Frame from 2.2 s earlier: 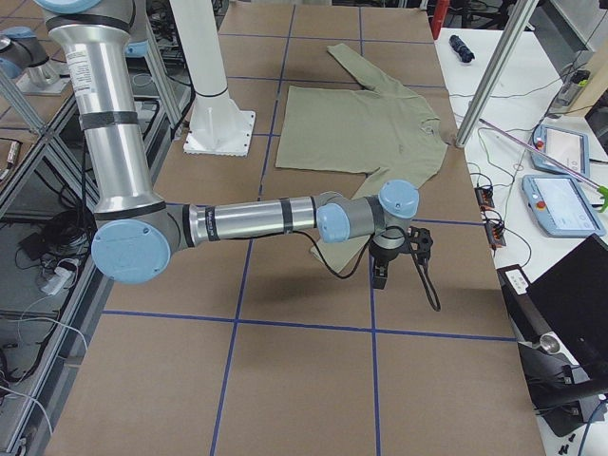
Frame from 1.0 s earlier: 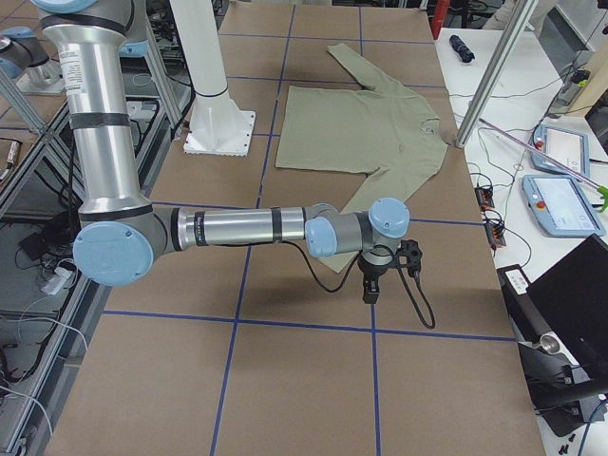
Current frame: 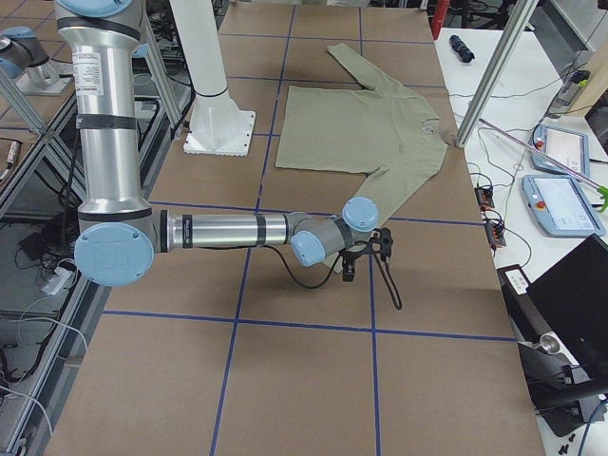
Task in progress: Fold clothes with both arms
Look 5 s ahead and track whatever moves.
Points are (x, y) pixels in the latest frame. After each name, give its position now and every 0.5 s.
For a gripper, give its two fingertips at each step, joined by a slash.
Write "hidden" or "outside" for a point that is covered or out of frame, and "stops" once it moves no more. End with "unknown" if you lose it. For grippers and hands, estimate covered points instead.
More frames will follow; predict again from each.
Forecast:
olive green long-sleeve shirt: (366, 139) (366, 139) (366, 139) (366, 139) (366, 139) (366, 138) (366, 137) (365, 133) (365, 128) stops
robot's right gripper: (347, 249)/(346, 276) (348, 243)/(340, 267) (344, 257)/(334, 279) (340, 261)/(333, 278) (339, 263)/(334, 274) (337, 262)/(337, 263) (348, 216)/(347, 217) (376, 144)/(375, 145) (389, 87)/(388, 87) (386, 73)/(386, 73) (381, 70)/(381, 70)

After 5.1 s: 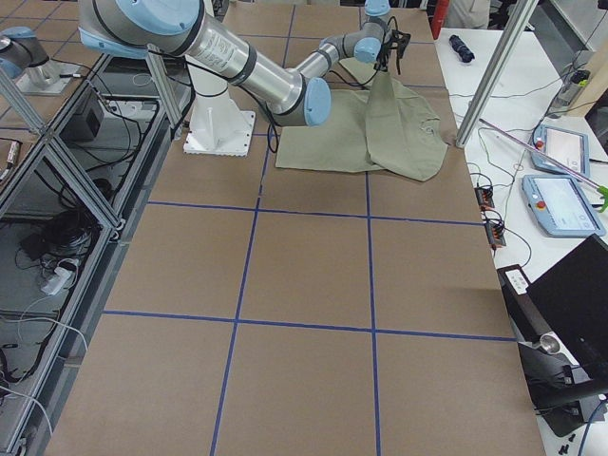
robot's left gripper: outside outside (355, 0)/(351, 6) (356, 19)/(354, 25) (349, 32)/(348, 38) (343, 40)/(342, 46) (341, 44)/(339, 49) (339, 45)/(338, 50) (339, 46)/(338, 49) (340, 48)/(340, 48) (348, 45)/(348, 45)
robot's right gripper: (379, 69)/(379, 70) (382, 68)/(379, 76) (388, 57)/(380, 74) (397, 72)/(388, 90) (394, 91)/(382, 113) (390, 97)/(378, 118) (386, 106)/(374, 128) (386, 108)/(374, 130) (386, 106)/(374, 128) (387, 106)/(374, 128) (391, 113)/(378, 135)

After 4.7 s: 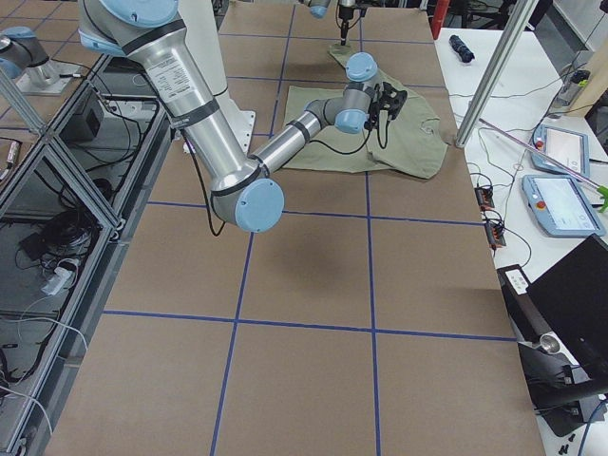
robot's left gripper: (342, 47)/(342, 47) (355, 45)/(355, 45) (367, 68)/(367, 68) (380, 104)/(381, 104) (382, 133)/(382, 133) (381, 141)/(383, 141) (368, 130)/(372, 129) (355, 95)/(357, 93) (347, 71)/(348, 71) stops
robot's right gripper: (388, 105)/(376, 128) (389, 123)/(377, 146) (380, 157)/(369, 181) (379, 173)/(368, 199) (378, 178)/(367, 203) (377, 180)/(367, 205) (376, 172)/(366, 197) (346, 148)/(335, 170) (300, 137)/(287, 154) (282, 148)/(269, 162) (285, 155)/(273, 167)

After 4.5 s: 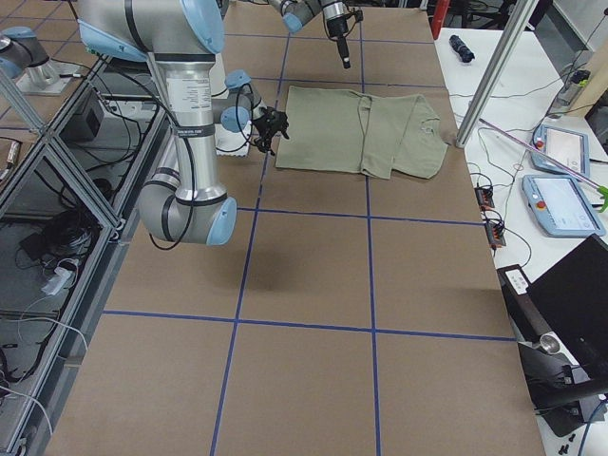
robot's right gripper: (282, 148)/(269, 162) (285, 155)/(273, 167) (287, 155)/(275, 167) (288, 155)/(277, 167) (288, 157)/(278, 167) (288, 158)/(278, 167) (286, 158)/(276, 167) (285, 158)/(275, 168) (283, 162)/(277, 168) (280, 164)/(279, 165) (279, 157)/(279, 157)

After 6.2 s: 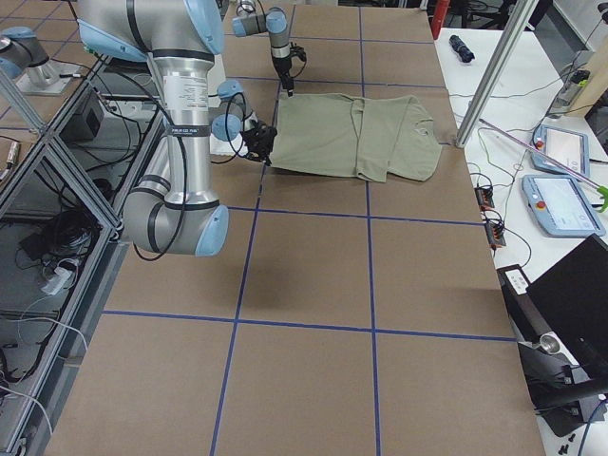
olive green long-sleeve shirt: (354, 137) (354, 137) (354, 137) (354, 137) (348, 136) (344, 136) (346, 138) (353, 138) (363, 137) (366, 138) (370, 138)
robot's left gripper: (286, 90)/(291, 97) (282, 92)/(287, 99) (280, 93)/(284, 99) (282, 96)/(282, 97) (279, 93)/(279, 93) (261, 87)/(261, 87) (265, 79)/(266, 79) (317, 73)/(317, 74) (354, 76)/(354, 77) (371, 85)/(371, 85) (374, 89)/(374, 90)
robot's right gripper: (269, 165)/(269, 165) (269, 165)/(268, 165) (269, 165)/(268, 165) (269, 165)/(268, 165) (267, 165)/(267, 165) (253, 166)/(252, 167) (260, 154)/(259, 155) (303, 151)/(302, 151) (354, 155)/(353, 155) (390, 166)/(390, 166) (403, 170)/(403, 171)

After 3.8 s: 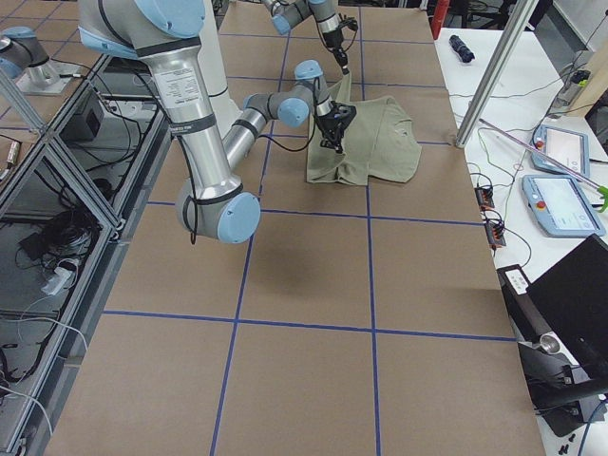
olive green long-sleeve shirt: (362, 137) (365, 137) (369, 138) (372, 139) stops
robot's left gripper: (345, 75)/(345, 75) (368, 82)/(368, 82) (373, 88)/(373, 89) (375, 91)/(376, 92) (379, 90)/(379, 90) (381, 88)/(382, 89) (382, 84)/(385, 88) (385, 82)/(387, 85) stops
robot's right gripper: (338, 152)/(338, 153) (382, 163)/(382, 163) (401, 169)/(400, 169) (406, 173)/(406, 174) (409, 176)/(409, 177) (409, 177)/(409, 178) (412, 171)/(409, 176) (393, 158)/(387, 167) (354, 162)/(343, 177) (347, 169)/(338, 182) (341, 175)/(339, 177)

